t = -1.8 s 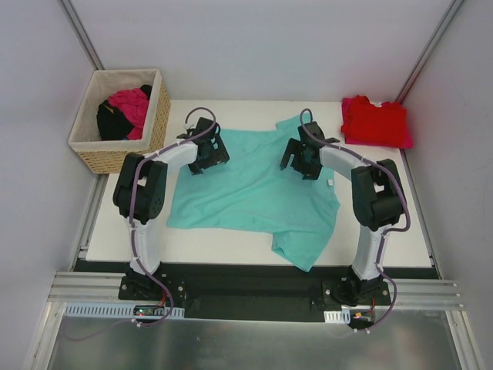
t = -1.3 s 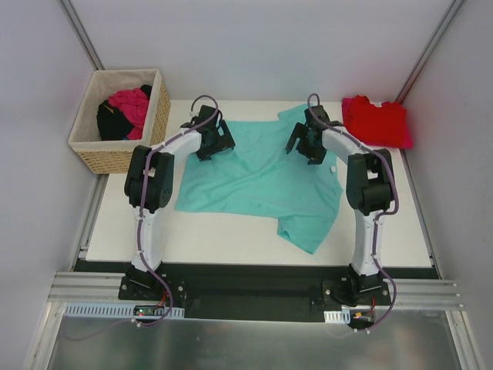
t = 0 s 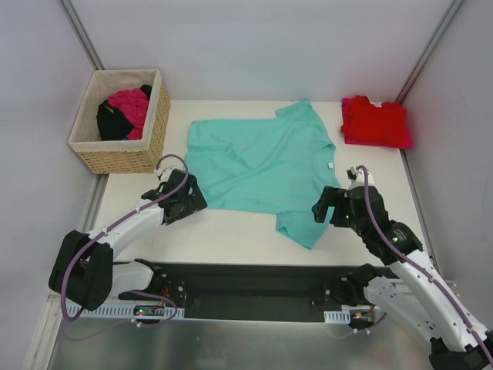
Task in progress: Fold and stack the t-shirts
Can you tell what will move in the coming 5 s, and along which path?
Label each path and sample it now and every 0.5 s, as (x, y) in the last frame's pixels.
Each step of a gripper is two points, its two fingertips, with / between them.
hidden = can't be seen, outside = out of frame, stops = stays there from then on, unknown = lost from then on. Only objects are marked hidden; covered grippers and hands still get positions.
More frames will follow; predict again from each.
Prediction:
teal t-shirt: (270, 170) (269, 170) (269, 170) (269, 170) (269, 170) (269, 170) (269, 170) (267, 169) (266, 162) (265, 157) (266, 156)
robot's left gripper: (178, 216)/(202, 205) (169, 218)/(189, 202) (177, 205)/(180, 202) (180, 202)/(180, 202) (180, 202)/(180, 202) (180, 203)/(180, 202) (179, 203)/(179, 203) (180, 206)/(180, 206) (180, 188)/(180, 188) (181, 179)/(181, 179) (182, 168)/(183, 168)
robot's right gripper: (313, 208)/(339, 210) (317, 219)/(342, 221) (315, 220)/(341, 222) (309, 237)/(332, 241) (305, 248)/(322, 251) (305, 245)/(316, 247) (308, 243)/(309, 243) (315, 232)/(315, 232) (327, 203)/(327, 203) (341, 183)/(341, 183) (331, 168)/(331, 168)

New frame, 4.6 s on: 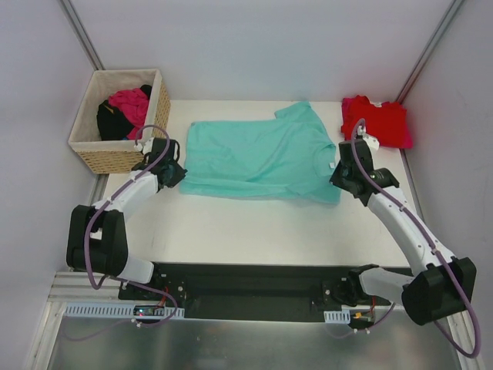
robot's left gripper: (181, 177)/(182, 176) (182, 166)/(183, 166) (184, 167)/(184, 166) (188, 164)/(189, 164) (185, 169)/(186, 167) (177, 173)/(189, 162) (197, 162)/(217, 149) (230, 169)/(251, 160) (269, 173)/(279, 164) (272, 175)/(279, 166) (271, 179)/(277, 170)
robot's right gripper: (338, 178)/(338, 178) (331, 166)/(331, 166) (330, 156)/(330, 156) (323, 158)/(323, 158) (319, 151)/(319, 151) (309, 140)/(330, 150) (297, 145)/(321, 153) (312, 174)/(312, 174) (317, 173)/(317, 173) (314, 181)/(314, 181) (303, 174)/(303, 174)

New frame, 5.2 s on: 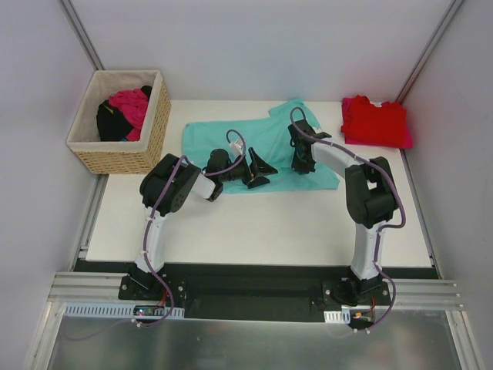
robot's left gripper: (271, 180)/(277, 170) (271, 180)/(277, 171) (271, 180)/(277, 171) (271, 182)/(278, 173) (272, 183)/(278, 174) (272, 183)/(278, 174) (272, 183)/(278, 174) (272, 183)/(278, 174) (272, 183)/(278, 174) (273, 178)/(283, 171) (216, 139)/(242, 134)
robot's right gripper: (301, 172)/(301, 172) (298, 166)/(298, 166) (293, 161)/(293, 161) (288, 150)/(288, 150) (301, 159)/(301, 159) (299, 163)/(299, 163) (293, 159)/(293, 159) (288, 158)/(288, 158) (279, 149)/(279, 149) (274, 128)/(298, 131) (303, 162)/(328, 168)

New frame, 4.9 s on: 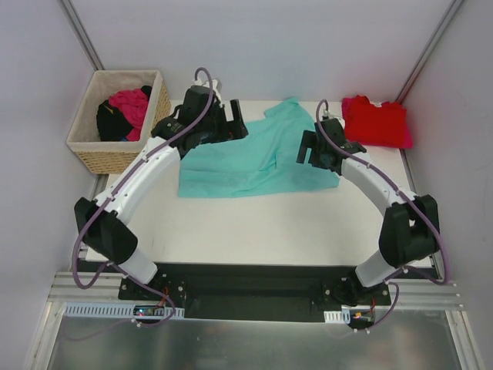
teal t-shirt: (259, 154) (259, 154) (259, 154) (259, 154) (259, 154) (259, 154) (259, 154) (259, 154) (259, 154) (253, 152) (246, 149)
robot's left gripper: (222, 136)/(248, 132) (181, 185)/(206, 179) (196, 179)/(220, 171) (201, 181)/(224, 173) (204, 174)/(226, 166) (207, 174)/(229, 166) (247, 171)/(266, 164) (261, 180)/(278, 172) (254, 177)/(271, 168) (238, 173)/(254, 163) (216, 168)/(232, 155)
robot's right gripper: (301, 158)/(326, 164) (297, 163)/(321, 170) (298, 162)/(322, 169) (289, 164)/(311, 172) (272, 158)/(285, 170) (275, 159)/(281, 173) stops

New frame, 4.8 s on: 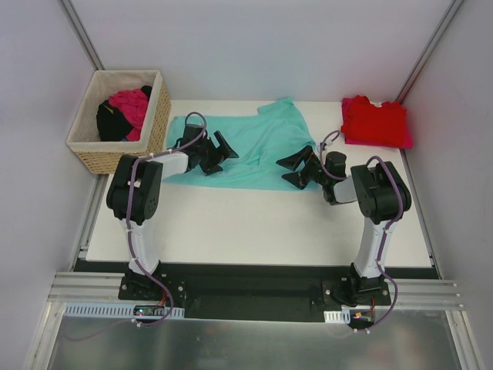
teal t-shirt: (247, 149) (242, 149) (242, 148) (241, 148) (243, 150) (243, 150) (243, 152) (246, 157) (248, 165) (251, 181) (254, 197)
robot's left gripper: (221, 169)/(236, 156) (211, 169)/(228, 157) (198, 174)/(216, 162) (188, 167)/(207, 154) (209, 168)/(230, 158) (207, 181)/(229, 173) (204, 179)/(226, 171) (206, 181)/(227, 174) (215, 200)/(237, 194) (220, 236)/(244, 231) (218, 207)/(245, 201)
robot's right gripper: (277, 161)/(283, 174) (277, 161)/(283, 175) (277, 162)/(285, 175) (276, 161)/(285, 175) (258, 168)/(275, 175) (258, 163)/(280, 165) (263, 174)/(286, 175) (265, 178)/(288, 179) (274, 198)/(298, 198) (280, 233)/(306, 232) (287, 219)/(315, 218)

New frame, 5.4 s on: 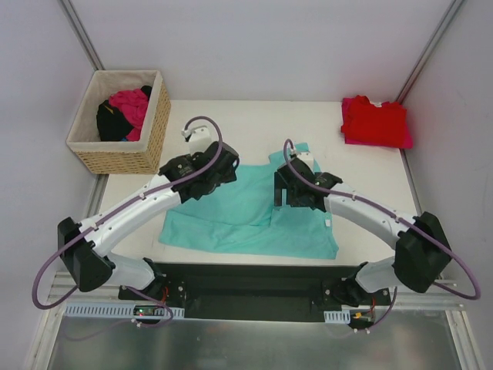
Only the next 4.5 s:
robot's left gripper: (197, 179)/(226, 172) (180, 172)/(205, 162) (173, 169)/(192, 157) (184, 163)/(192, 158) (187, 160)/(188, 160) (188, 160)/(188, 160) (188, 160)/(188, 160) (188, 160)/(188, 160) (184, 163)/(185, 163) (180, 183)/(180, 182)
robot's right gripper: (280, 200)/(307, 199) (292, 154)/(316, 159) (304, 138)/(327, 146) (303, 137)/(325, 144) (299, 143)/(320, 150) (302, 140)/(321, 147) (306, 145)/(315, 149) (310, 148)/(310, 148) (311, 147)/(311, 147) (314, 180)/(314, 180)

